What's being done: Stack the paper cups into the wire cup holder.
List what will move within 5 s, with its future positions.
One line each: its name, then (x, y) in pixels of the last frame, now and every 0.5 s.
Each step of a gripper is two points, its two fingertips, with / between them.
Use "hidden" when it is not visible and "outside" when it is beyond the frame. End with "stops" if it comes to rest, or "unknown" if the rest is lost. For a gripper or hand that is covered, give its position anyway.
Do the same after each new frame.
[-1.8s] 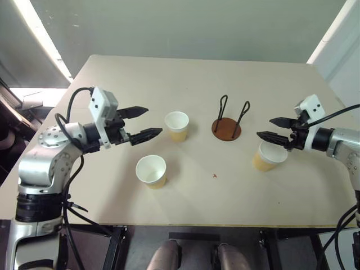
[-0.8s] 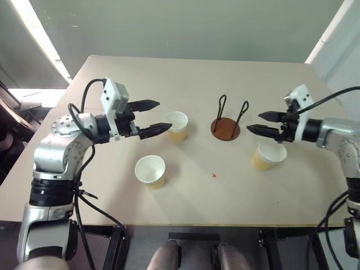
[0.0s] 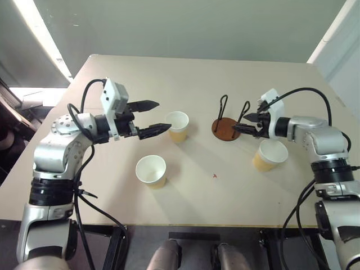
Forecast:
wire cup holder with wooden base: (228, 123) (228, 121) (224, 128) (218, 154) (215, 164) stops
yellow paper cup: (271, 155) (271, 155) (271, 155) (271, 155) (271, 155) (271, 155) (271, 155) (269, 154) (265, 119) (246, 108) (227, 126)
left gripper: (159, 104)/(172, 125) (155, 112)/(165, 133) (154, 120)/(159, 143) (158, 128)/(158, 155) (161, 131)/(159, 159) (164, 130)/(162, 157) (164, 132)/(162, 161) (164, 134)/(161, 164) (162, 135)/(159, 165) (165, 135)/(162, 166) (170, 135)/(166, 165)
right gripper: (243, 116)/(232, 127) (235, 115)/(231, 120) (231, 122)/(229, 124) (225, 148)/(223, 152) (226, 155)/(225, 169) (244, 145)/(243, 166) (259, 146)/(259, 167) (264, 156)/(263, 167) (263, 128)/(259, 133) (247, 119)/(243, 125) (231, 135)/(228, 143)

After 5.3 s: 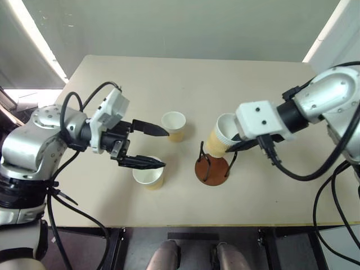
yellow paper cup: (224, 134) (215, 159) stops
yellow paper cup: (151, 172) (151, 172) (151, 172) (151, 172) (151, 172) (151, 172) (151, 172) (153, 160) (182, 136) (217, 114) (218, 130)
left gripper: (169, 134)/(166, 164) (168, 140)/(165, 169) (160, 146)/(155, 179) (146, 163)/(136, 198) (149, 173)/(137, 207) (151, 173)/(138, 204) (156, 174)/(145, 197) (154, 170)/(156, 175) (183, 149)/(183, 154) (217, 127)/(216, 133) (216, 141)/(214, 146)
right gripper: (229, 143)/(226, 151) (218, 142)/(227, 165) (223, 102)/(223, 132) (233, 105)/(237, 136) (236, 108)/(244, 140) (238, 110)/(245, 141) (237, 112)/(243, 143) (238, 110)/(243, 142) (249, 114)/(253, 146) (262, 119)/(264, 150) (269, 117)/(269, 149)

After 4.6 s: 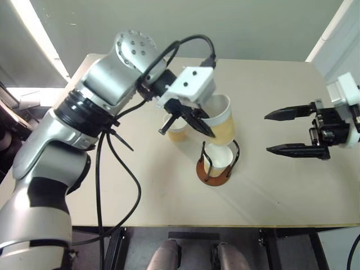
yellow paper cup: (217, 119) (218, 133) (219, 144) (219, 149) (220, 155) stops
yellow paper cup: (177, 126) (177, 126) (177, 126) (177, 126) (177, 126) (178, 125) (185, 121) (212, 110) (233, 128) (228, 138) (224, 148)
left gripper: (216, 132)/(215, 137) (216, 143)/(214, 148) (212, 146)/(209, 152) (200, 136)/(196, 145) (188, 125)/(183, 138) (185, 127)/(180, 136) (187, 128)/(185, 132) (210, 118)/(209, 123) (229, 136)/(227, 142) (233, 136)/(223, 147) (236, 136)/(220, 153)
right gripper: (264, 118)/(266, 149) (271, 117)/(270, 149) (272, 115)/(271, 147) (265, 111)/(265, 143) (258, 107)/(260, 139) (257, 108)/(259, 139) (258, 110)/(260, 141) (263, 113)/(265, 143) (273, 118)/(272, 148) (277, 117)/(276, 148) (281, 116)/(280, 148)

